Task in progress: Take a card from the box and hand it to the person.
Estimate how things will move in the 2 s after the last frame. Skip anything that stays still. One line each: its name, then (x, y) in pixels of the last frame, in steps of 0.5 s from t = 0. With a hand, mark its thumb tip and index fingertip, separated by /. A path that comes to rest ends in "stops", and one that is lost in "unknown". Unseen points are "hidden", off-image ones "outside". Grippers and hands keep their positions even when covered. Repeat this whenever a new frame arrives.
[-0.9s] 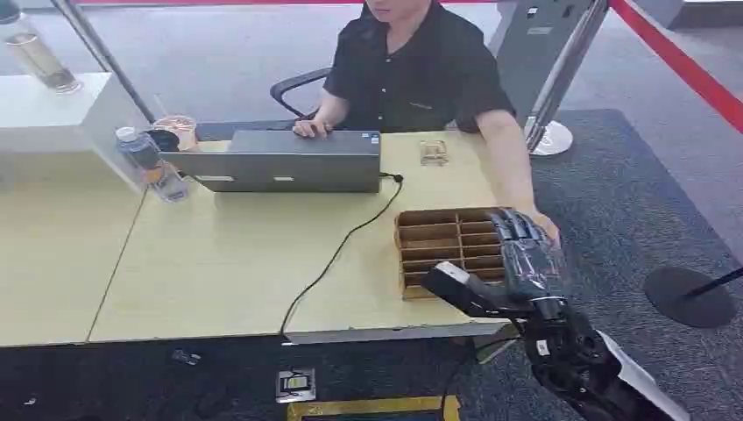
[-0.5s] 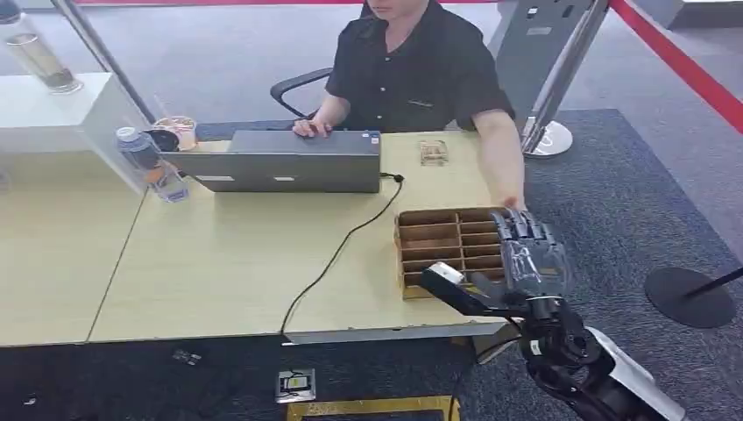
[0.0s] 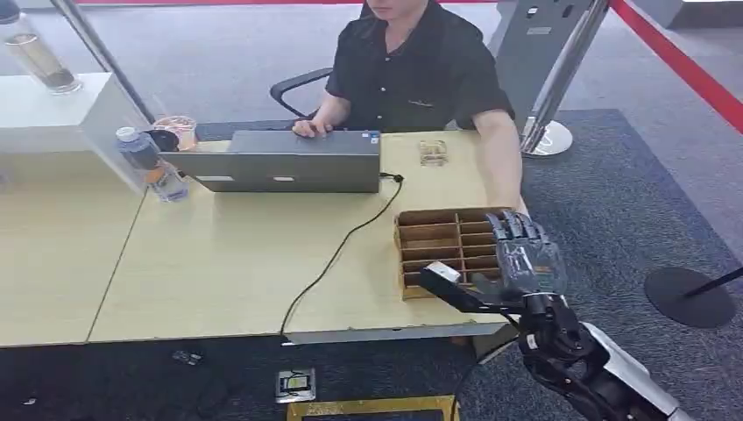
five-fingered robot hand: (475, 276)/(488, 215) (479, 276)/(486, 231) (483, 277)/(485, 248) (495, 271)/(493, 241) (503, 268)/(498, 237)

